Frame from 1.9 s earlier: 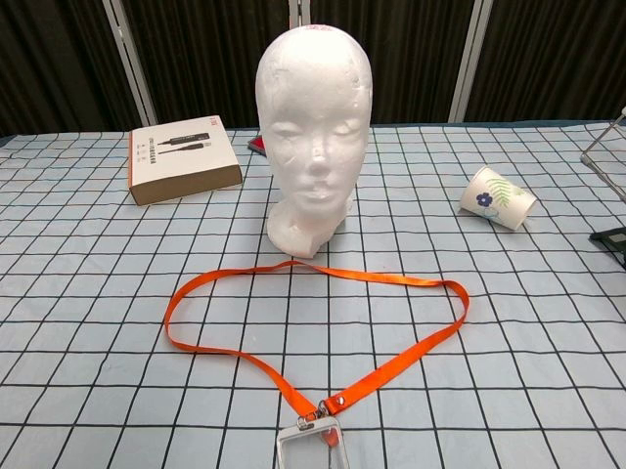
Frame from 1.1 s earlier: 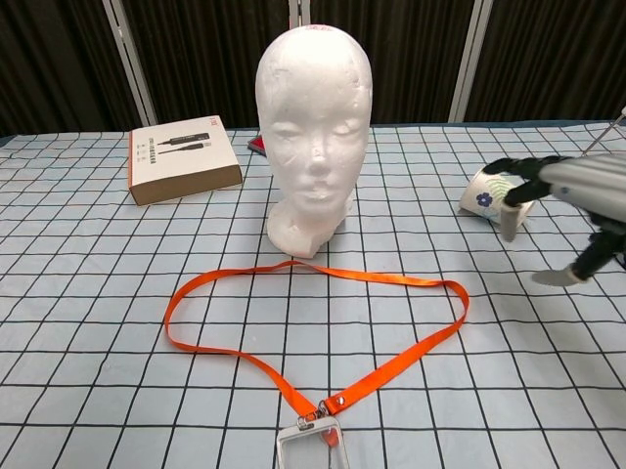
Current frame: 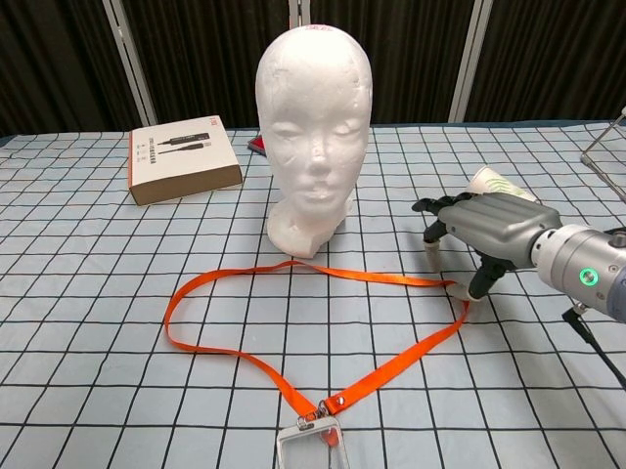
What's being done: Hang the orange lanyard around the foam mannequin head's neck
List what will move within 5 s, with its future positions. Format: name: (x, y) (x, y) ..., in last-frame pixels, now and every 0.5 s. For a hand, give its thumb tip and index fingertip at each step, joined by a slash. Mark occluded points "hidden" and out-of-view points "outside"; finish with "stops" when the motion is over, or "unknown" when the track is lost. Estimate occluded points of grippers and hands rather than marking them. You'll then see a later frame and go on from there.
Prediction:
orange lanyard with badge holder: (316, 352) (316, 352) (317, 351) (318, 348) (319, 345) (322, 343) (326, 342) (327, 342) (327, 335) (322, 303) (312, 243)
left robot hand: outside outside outside outside (150, 246)/(168, 217) (198, 270)/(211, 251) (212, 281)/(220, 270) (216, 281)/(220, 276) (204, 259)/(209, 254) (163, 187)/(171, 180) (151, 95)/(158, 89)
right robot hand: (448, 288)/(435, 271) (449, 282)/(445, 277) (451, 279)/(447, 274) (453, 265)/(449, 260) (453, 251)/(449, 246) (461, 244)/(457, 239) (468, 241)/(464, 236) (470, 240)/(466, 235) (474, 232)/(469, 227) (478, 196)/(471, 191) (459, 110)/(452, 105)

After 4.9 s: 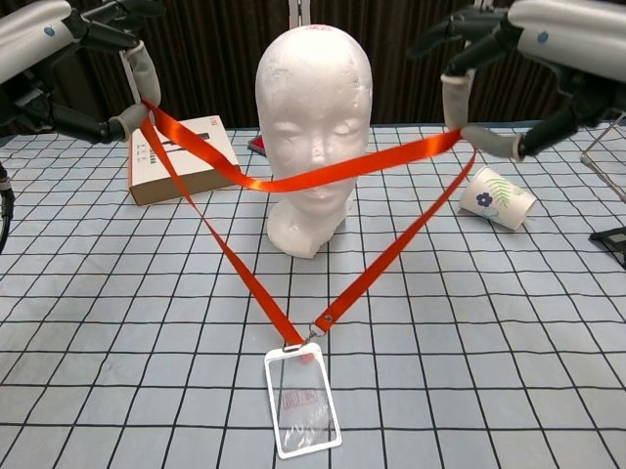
orange lanyard with badge holder: (308, 259) (328, 181) (328, 132) (328, 112) (356, 202) (362, 220) (362, 220) (362, 220) (362, 220) (362, 225) (363, 239)
left robot hand: (146, 108)/(153, 104) (173, 39)/(178, 31) (173, 15)/(176, 5) (180, 13)/(182, 2) (192, 85)/(197, 27) (147, 86)/(156, 6) outside outside outside outside outside
right robot hand: (464, 132)/(456, 127) (442, 23)/(435, 19) outside outside (478, 76)/(509, 0) (542, 25)/(536, 0) (612, 85)/(555, 64) (540, 186)/(469, 172) (466, 233)/(403, 223) (452, 253)/(396, 254) (460, 279)/(406, 292)

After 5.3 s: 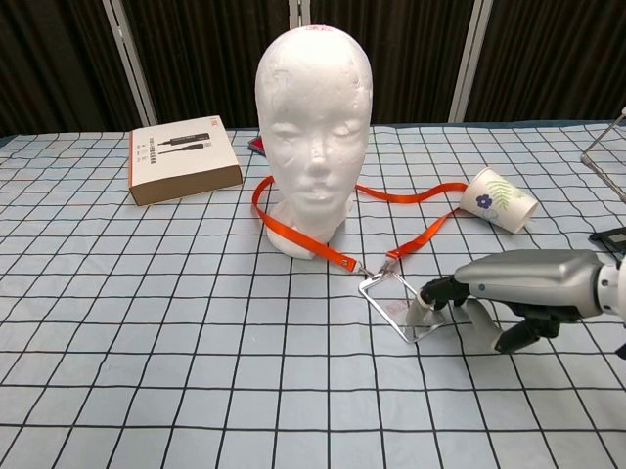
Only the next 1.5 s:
orange lanyard with badge holder: (364, 252) (364, 278) (364, 293) (364, 293)
right robot hand: (468, 303)/(411, 322) (492, 344)/(420, 374) (511, 349)/(424, 378) (624, 205)/(557, 169)

